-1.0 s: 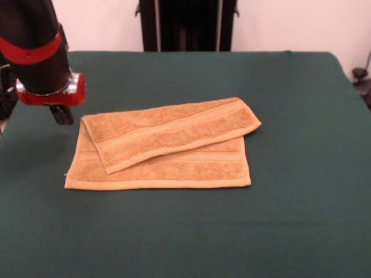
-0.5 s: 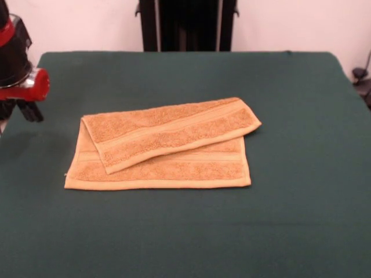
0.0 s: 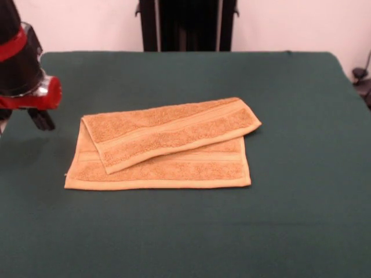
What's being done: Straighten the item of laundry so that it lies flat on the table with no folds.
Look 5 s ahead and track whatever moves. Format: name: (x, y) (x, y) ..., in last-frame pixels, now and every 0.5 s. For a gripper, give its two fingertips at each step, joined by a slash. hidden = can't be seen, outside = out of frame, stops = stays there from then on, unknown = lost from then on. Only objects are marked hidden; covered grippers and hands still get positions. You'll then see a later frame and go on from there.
gripper: (52, 130)/(52, 130) (88, 145)/(88, 145) (104, 155)/(104, 155) (107, 158)/(107, 158) (94, 131)/(94, 131) (41, 66)/(41, 66) outside (20, 48)/(20, 48) (68, 94)/(68, 94) (107, 121)/(107, 121) (131, 133)/(131, 133)

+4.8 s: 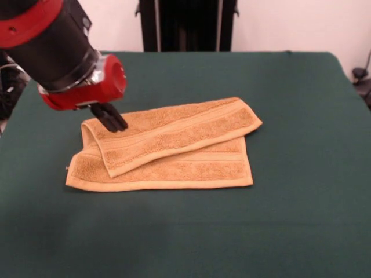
gripper: (120, 128)/(120, 128) (133, 135)/(133, 135) (124, 171)/(124, 171) (123, 230)/(123, 230) (125, 239)/(125, 239) (114, 203)/(114, 203) (97, 139)/(97, 139) (100, 128)/(100, 128) (106, 133)/(106, 133) (108, 141)/(108, 141) (105, 149)/(105, 149)

